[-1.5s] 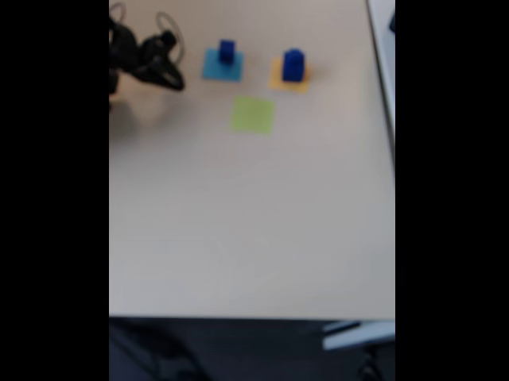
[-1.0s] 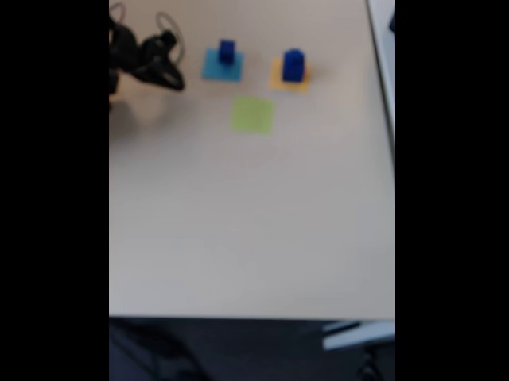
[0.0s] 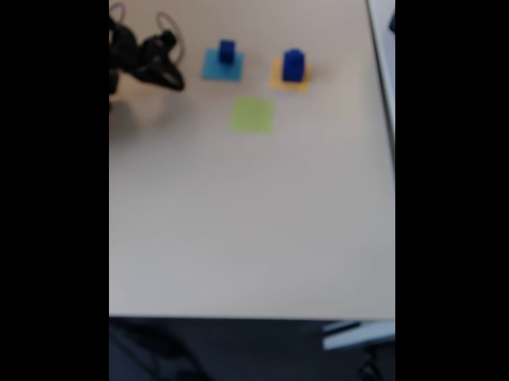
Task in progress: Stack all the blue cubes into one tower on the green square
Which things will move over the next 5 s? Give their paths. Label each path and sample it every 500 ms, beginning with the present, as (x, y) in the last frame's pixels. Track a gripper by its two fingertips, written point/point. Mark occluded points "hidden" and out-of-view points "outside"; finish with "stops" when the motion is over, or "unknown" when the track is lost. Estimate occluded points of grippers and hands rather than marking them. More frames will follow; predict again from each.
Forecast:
gripper: (182, 93)/(182, 93) (182, 93)/(182, 93) (182, 93)/(182, 93) (182, 94)/(182, 94) (187, 90)/(187, 90) (186, 92)/(186, 92) (184, 85)/(184, 85) (187, 82)/(187, 82) (190, 83)/(190, 83) stops

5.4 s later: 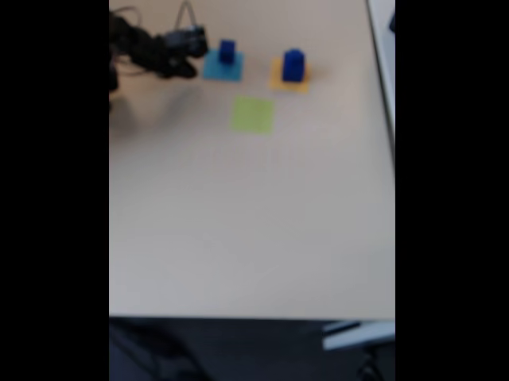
gripper: (195, 79)/(195, 79) (201, 66)/(201, 66) (192, 61)/(192, 61) (190, 56)/(190, 57) (200, 57)/(200, 57) (208, 54)/(208, 54) (212, 50)/(212, 50) (214, 51)/(214, 52) (225, 52)/(225, 52) (225, 62)/(225, 62) (224, 66)/(224, 66)

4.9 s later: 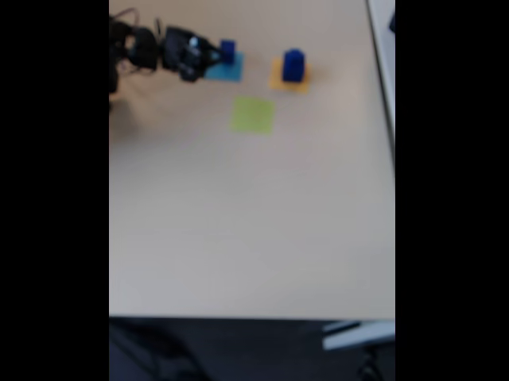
gripper: (224, 65)/(224, 65) (225, 63)/(225, 63) (221, 65)/(221, 66) (211, 74)/(211, 74) (201, 74)/(201, 74) (196, 79)/(196, 79) (194, 84)/(194, 84) (192, 92)/(192, 92) (194, 89)/(194, 89) (195, 91)/(194, 91) (193, 94)/(188, 96)

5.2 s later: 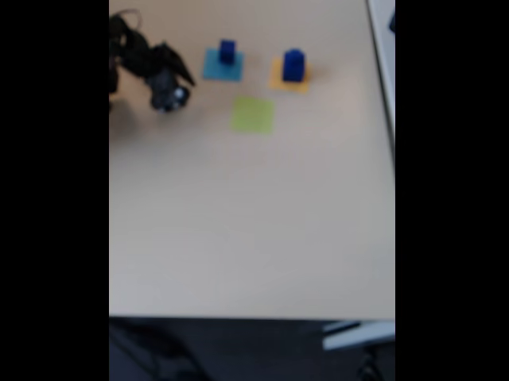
gripper: (194, 93)/(188, 96) (201, 86)/(192, 91) (201, 85)/(191, 91) (202, 85)/(190, 91) (203, 82)/(191, 88) (206, 70)/(194, 77) (203, 66)/(190, 74) (199, 64)/(187, 72) (195, 65)/(183, 73) stops

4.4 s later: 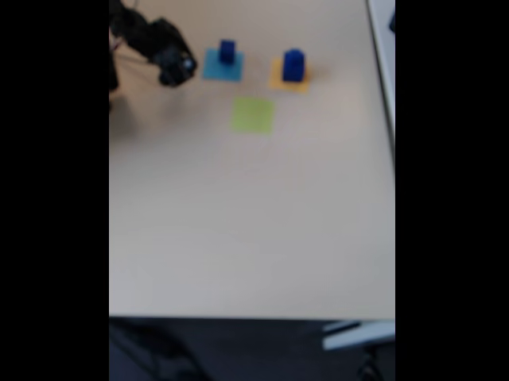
gripper: (195, 66)/(184, 74) (195, 67)/(184, 76) (199, 69)/(188, 78) (198, 70)/(188, 79) (198, 69)/(188, 78) (198, 69)/(188, 78) (198, 69)/(188, 78) (198, 69)/(189, 78) (203, 64)/(192, 74) (207, 56)/(198, 67) (207, 58)/(199, 69)

